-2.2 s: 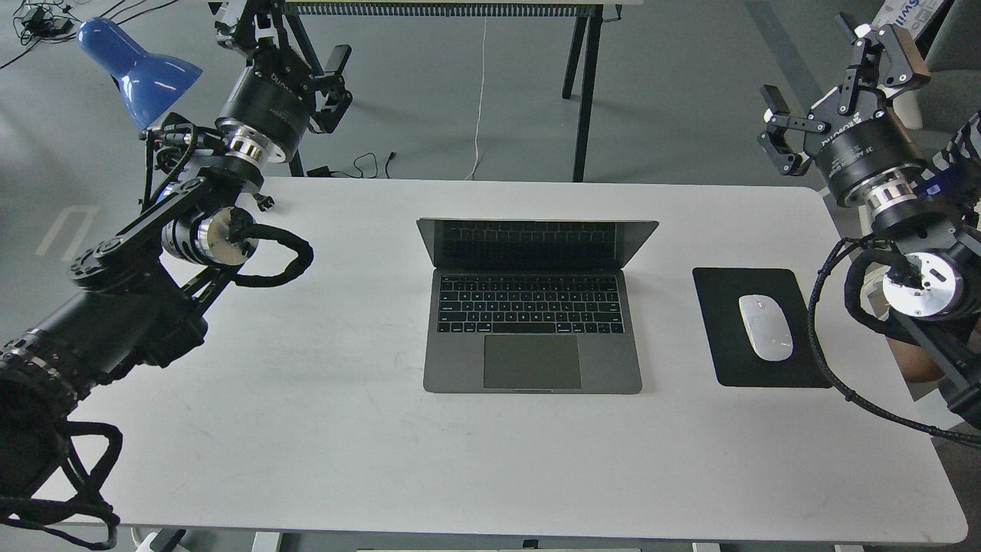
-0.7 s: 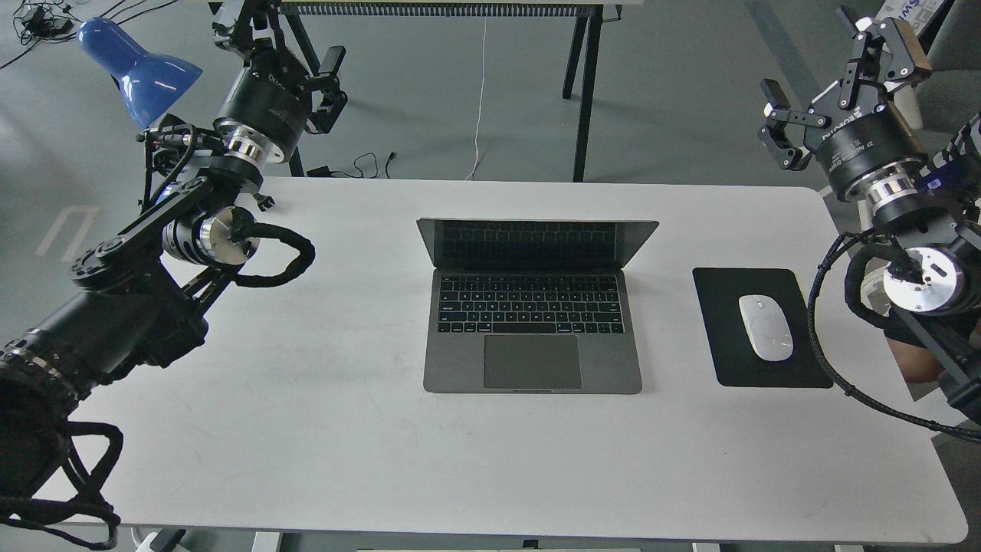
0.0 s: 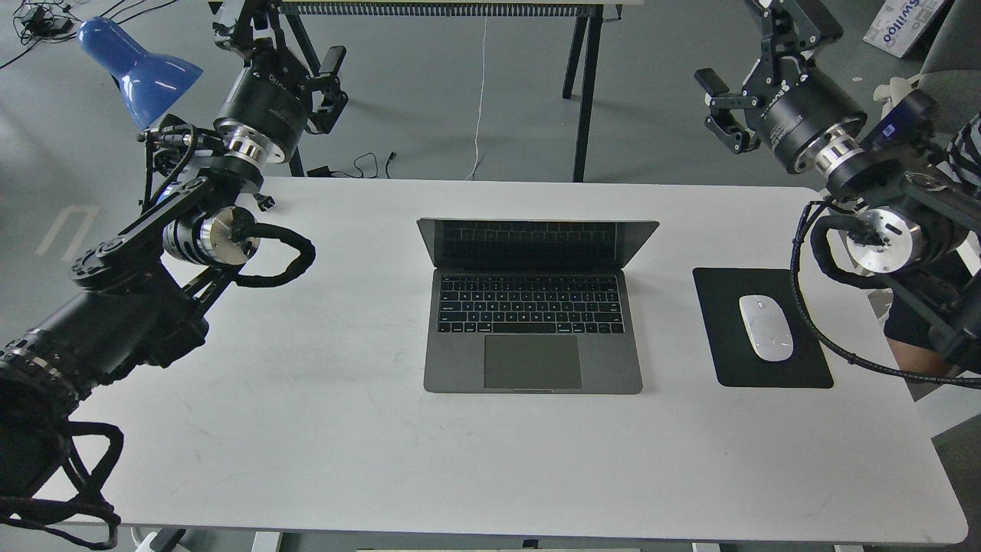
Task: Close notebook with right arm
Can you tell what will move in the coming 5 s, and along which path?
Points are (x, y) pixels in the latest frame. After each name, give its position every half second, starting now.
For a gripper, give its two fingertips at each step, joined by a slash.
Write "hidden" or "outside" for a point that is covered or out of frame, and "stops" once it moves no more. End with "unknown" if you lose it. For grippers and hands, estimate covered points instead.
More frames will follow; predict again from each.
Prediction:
grey laptop: (533, 305) (533, 305) (533, 305) (533, 305) (533, 308) (533, 316) (533, 325) stops
robot's right gripper: outside/(701, 67) (681, 22)/(660, 93) (617, 56)/(610, 121) (592, 76)/(592, 138) (580, 101)/(584, 159) (564, 132)/(574, 188) (556, 157)/(568, 211) (580, 190)/(592, 243) (574, 217)/(587, 269) (565, 258)/(584, 307) (568, 276)/(589, 323)

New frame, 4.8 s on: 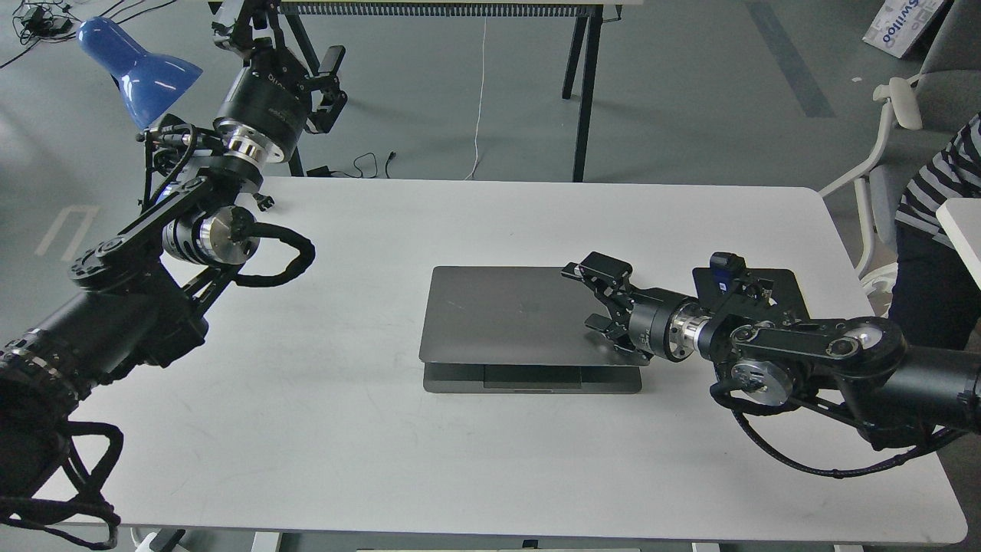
robot's right gripper: (567, 272)/(588, 319) (569, 288)/(592, 334) (572, 305)/(597, 349) (579, 313)/(607, 354) (558, 247)/(583, 294) (609, 60)/(609, 129) outside/(673, 51) outside/(738, 55) (809, 48)/(750, 110) (798, 55)/(741, 117) (794, 44)/(737, 107)

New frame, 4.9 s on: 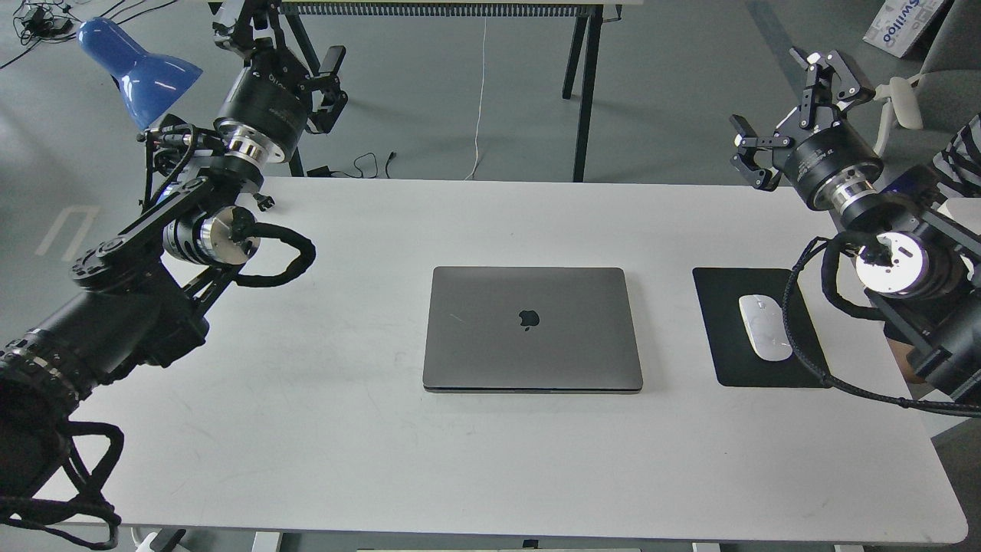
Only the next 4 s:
robot's right gripper: (795, 49)/(738, 112) outside/(712, 71) (755, 4)/(703, 77) (756, 9)/(706, 81) (756, 4)/(704, 77) (761, 7)/(719, 81) (766, 23)/(728, 95) outside/(742, 54) outside/(736, 66)

